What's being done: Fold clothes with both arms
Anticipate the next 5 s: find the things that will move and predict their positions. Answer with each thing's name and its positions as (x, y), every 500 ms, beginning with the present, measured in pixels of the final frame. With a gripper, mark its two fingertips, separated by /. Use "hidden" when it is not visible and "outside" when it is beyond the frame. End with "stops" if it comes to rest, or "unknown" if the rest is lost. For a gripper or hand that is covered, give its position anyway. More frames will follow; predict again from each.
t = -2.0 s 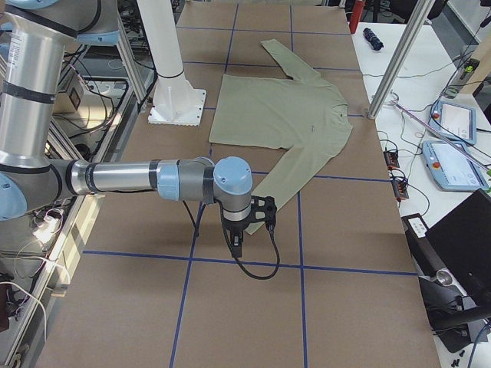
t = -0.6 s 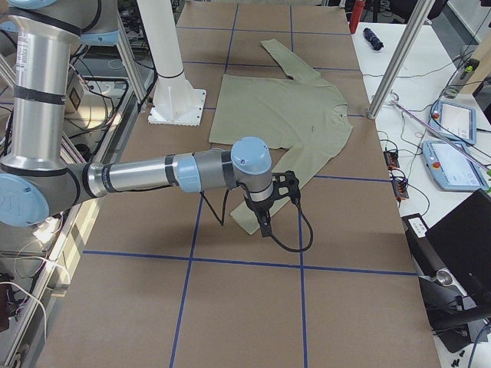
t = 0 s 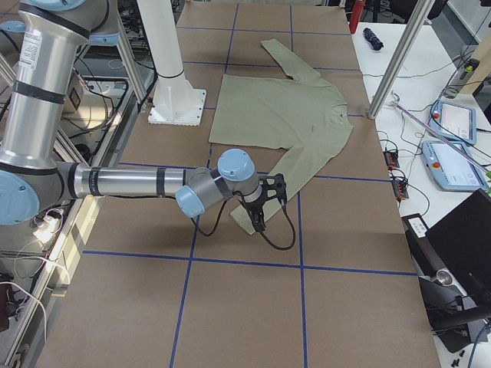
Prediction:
robot's right gripper: (260, 202)/(263, 226) (257, 209)/(257, 229) (253, 215)/(253, 232) (252, 220)/(252, 236) (251, 222)/(251, 237) (251, 223)/(251, 237) (253, 226)/(253, 229) (256, 214)/(256, 215) (266, 171)/(266, 172) (293, 108)/(293, 108) (305, 70)/(305, 70)

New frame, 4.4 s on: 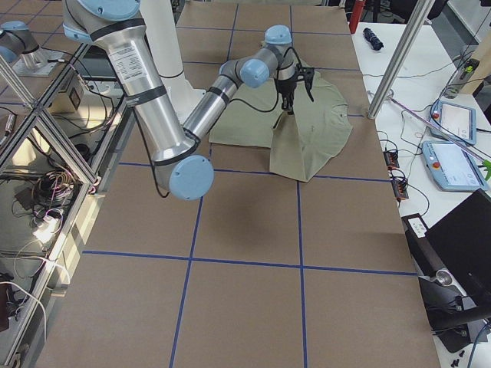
robot's left gripper: outside outside outside outside outside outside outside/(277, 4) (275, 17)/(267, 23) (268, 30)/(260, 37) (267, 36)/(259, 43) (267, 40)/(261, 45)
robot's right gripper: (290, 116)/(290, 116) (305, 72)/(305, 73) (300, 69)/(300, 69) (302, 69)/(302, 70) (307, 59)/(302, 68) (313, 57)/(307, 68) (317, 85)/(316, 99) (299, 130)/(305, 147) (287, 152)/(294, 171) stops

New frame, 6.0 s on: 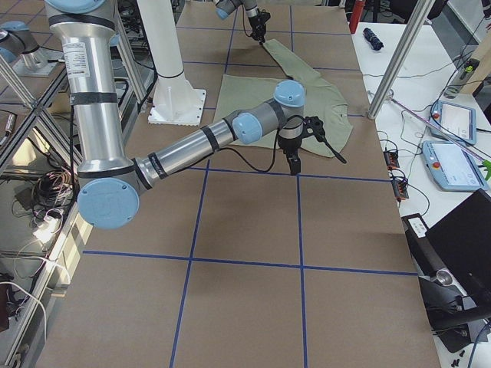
robot's left gripper: (264, 43)/(261, 46) (265, 45)/(265, 45) (288, 41)/(288, 41) (310, 45)/(310, 45) (314, 62)/(314, 62) (296, 88)/(295, 88) (287, 101)/(286, 101) (285, 98)/(276, 103) (292, 76)/(283, 83) (306, 47)/(296, 53) (307, 37)/(296, 43)
robot's right gripper: (286, 154)/(293, 174) (287, 154)/(294, 173) (287, 154)/(294, 174) (288, 154)/(294, 174) (288, 154)/(295, 174) (288, 155)/(295, 174) (288, 155)/(295, 174) (292, 147)/(299, 166) (297, 119)/(302, 136) (300, 104)/(303, 117) (296, 100)/(297, 109)

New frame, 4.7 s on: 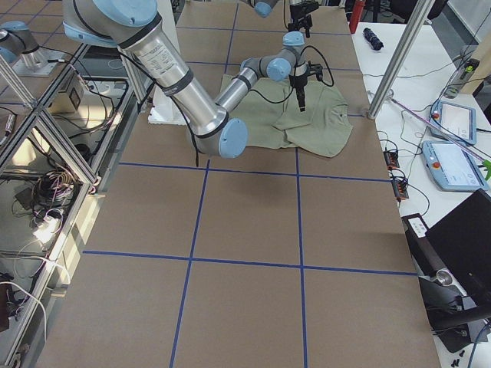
robot's left gripper: (307, 40)/(296, 46) (307, 37)/(296, 43) (307, 36)/(296, 43) (307, 37)/(296, 43) (307, 37)/(296, 43) (306, 36)/(296, 42) (306, 36)/(296, 42) (306, 36)/(295, 42) (306, 37)/(295, 42) (293, 37)/(285, 42) (269, 45)/(264, 49)
robot's right gripper: (300, 100)/(302, 111) (292, 102)/(292, 110) (288, 109)/(288, 114) (287, 113)/(287, 116) (285, 113)/(286, 115) (288, 112)/(288, 112) (301, 122)/(301, 122) (311, 137)/(311, 137) (308, 130)/(311, 137) (291, 116)/(292, 129) (255, 110)/(251, 125)

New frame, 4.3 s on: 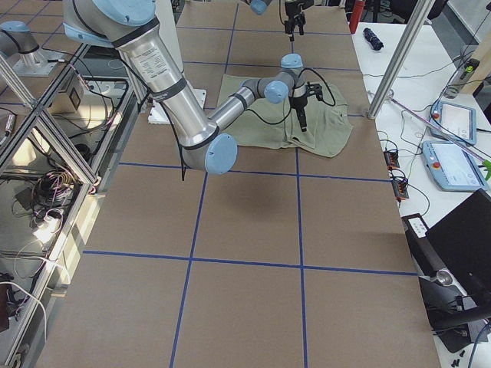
robot's left gripper: (301, 37)/(292, 42) (278, 40)/(272, 44) (256, 54)/(253, 58) (236, 69)/(236, 72) (228, 72)/(228, 75) (226, 75)/(227, 77) (226, 76)/(226, 78) (226, 77)/(226, 78) (226, 76)/(226, 77) stops
robot's right gripper: (300, 120)/(303, 131) (269, 112)/(267, 126) (240, 110)/(234, 125) (233, 111)/(226, 126) (233, 111)/(226, 126) (233, 111)/(226, 126) (233, 111)/(226, 126) (233, 111)/(226, 126) (229, 116)/(222, 130) (218, 126)/(210, 138) (215, 133)/(207, 145)

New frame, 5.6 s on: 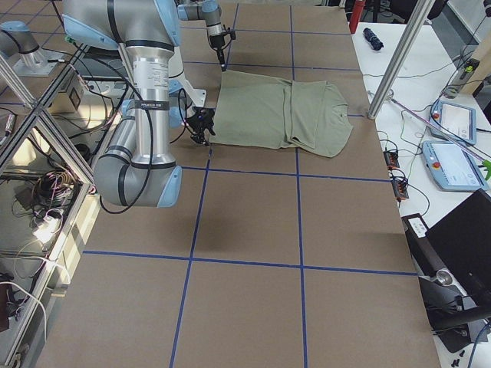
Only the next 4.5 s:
olive green long-sleeved shirt: (282, 113) (282, 113) (278, 112) (264, 106) (264, 106) (274, 110) (278, 112) (280, 113) stops
robot's left gripper: (225, 72)/(225, 72) (225, 72)/(225, 72) (224, 70)/(224, 70) (212, 46)/(212, 46) (216, 34)/(216, 34) (255, 39)/(255, 39) (285, 47)/(285, 47) (300, 66)/(300, 66) (303, 73)/(303, 73) (301, 71)/(300, 77)
robot's right gripper: (214, 135)/(208, 145) (213, 138)/(210, 143) (212, 136)/(212, 136) (200, 109)/(200, 110) (208, 97)/(208, 97) (244, 98)/(244, 99) (282, 111)/(281, 111) (305, 128)/(304, 128) (309, 136)/(308, 136) (306, 135)/(304, 141)

